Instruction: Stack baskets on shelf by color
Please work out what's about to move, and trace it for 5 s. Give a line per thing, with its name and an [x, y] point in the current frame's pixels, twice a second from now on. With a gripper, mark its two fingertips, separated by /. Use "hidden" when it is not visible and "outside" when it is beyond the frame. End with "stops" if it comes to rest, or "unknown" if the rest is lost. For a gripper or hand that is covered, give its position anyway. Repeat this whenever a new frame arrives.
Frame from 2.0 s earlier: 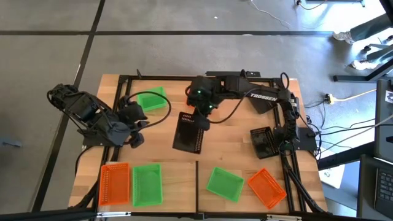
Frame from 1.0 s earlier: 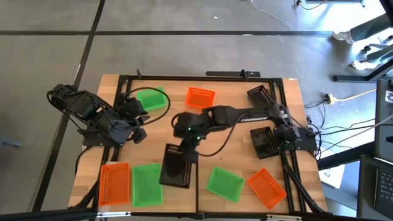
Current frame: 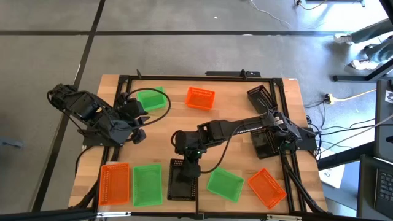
robot's left gripper: [149, 114]/[150, 117] [149, 115]/[150, 118] [149, 115]/[150, 118] [149, 110]/[151, 113] [149, 105]/[152, 107] [144, 102]/[147, 103] [159, 101]/[161, 102] [153, 106]/[155, 108] stops
robot's right gripper: [184, 164]/[184, 163] [184, 168]/[184, 164] [185, 164]/[185, 160] [195, 131]/[196, 127] [206, 115]/[207, 111] [209, 113]/[210, 110] [217, 105]/[217, 101] [217, 100]/[218, 96] [216, 99]/[217, 95] stops

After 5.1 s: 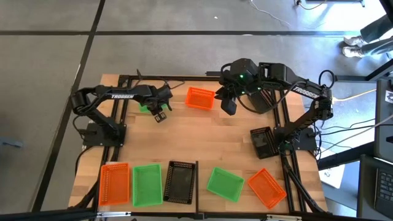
green plastic basket: [152, 101] [150, 103] [149, 108] [149, 115] [148, 129] [147, 139] [141, 160] [144, 171] [144, 175] [145, 179] [146, 182]
robot's left gripper: [156, 108]/[157, 110] [156, 110]/[156, 110] [153, 106]/[153, 106] [158, 120]/[158, 120] [152, 139]/[152, 139] [137, 147]/[137, 147] [131, 166]/[131, 166] [137, 177]/[137, 177] [134, 181]/[134, 181] [134, 184]/[134, 184] [134, 185]/[131, 186]
robot's right gripper: [214, 98]/[216, 94] [215, 98]/[216, 94] [215, 95]/[216, 90] [217, 94]/[217, 90] [217, 94]/[217, 90] [216, 94]/[217, 90] [214, 100]/[215, 96] [213, 107]/[213, 103] stops

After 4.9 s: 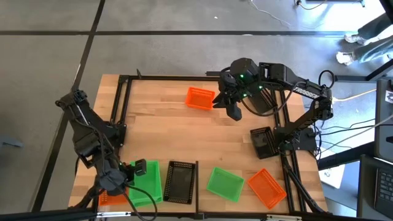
robot's left gripper: [134, 185]/[131, 186] [134, 185]/[131, 186] [136, 183]/[134, 184] [147, 164]/[145, 166] [154, 118]/[154, 121] [152, 104]/[153, 106] [151, 103]/[152, 105] [151, 97]/[152, 98] stops
robot's right gripper: [213, 107]/[213, 103] [213, 107]/[213, 103] [213, 107]/[213, 103] [214, 107]/[214, 103] [227, 105]/[226, 101] [234, 108]/[234, 105] [249, 114]/[252, 113] [245, 117]/[249, 117] [248, 116]/[251, 116] [256, 105]/[259, 105] [254, 105]/[258, 104]

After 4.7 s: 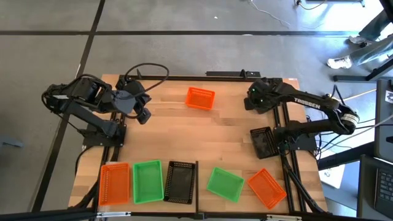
black plastic basket: [262, 99] [262, 99] [260, 99] [252, 98] [243, 97] [228, 103] [209, 113] [194, 155] [188, 170] [185, 175] [182, 178]
robot's right gripper: [256, 106]/[259, 105] [254, 105]/[257, 105] [251, 106]/[254, 105] [248, 105]/[248, 105] [238, 104]/[238, 104] [226, 109]/[226, 109] [216, 125]/[216, 125] [205, 161]/[205, 161] [200, 172]/[200, 172] [197, 182]/[197, 182] [195, 183]/[193, 182]

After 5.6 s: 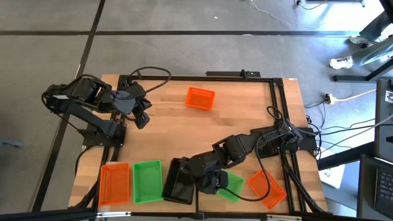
robot's right gripper: [195, 183]/[191, 182] [193, 184]/[190, 182] [193, 184]/[190, 182] [193, 183]/[190, 182] [194, 167]/[191, 165] [211, 130]/[209, 127] [220, 120]/[218, 118] [210, 112]/[209, 110] [207, 109]/[207, 106] stops

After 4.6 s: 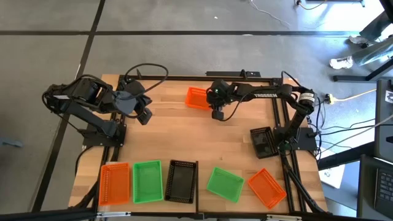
orange plastic basket: [200, 98] [200, 98] [204, 99] [199, 101] [194, 101] [190, 106] [190, 109] [190, 110] [190, 111] [189, 112] [185, 112]
robot's left gripper: [151, 99]/[152, 100] [151, 99]/[152, 100] [151, 99]/[152, 100] [152, 99]/[153, 101] [161, 105]/[162, 109] [178, 113]/[175, 116] [178, 115]/[176, 118] [176, 116]/[173, 119] [177, 114]/[175, 116] [176, 119]/[176, 119] [174, 121]/[174, 121]
robot's right gripper: [209, 107]/[209, 105] [208, 109]/[208, 107] [209, 111]/[209, 109] [206, 112]/[206, 112] [205, 108]/[205, 108] [204, 113]/[204, 113] [204, 114]/[204, 114] stops

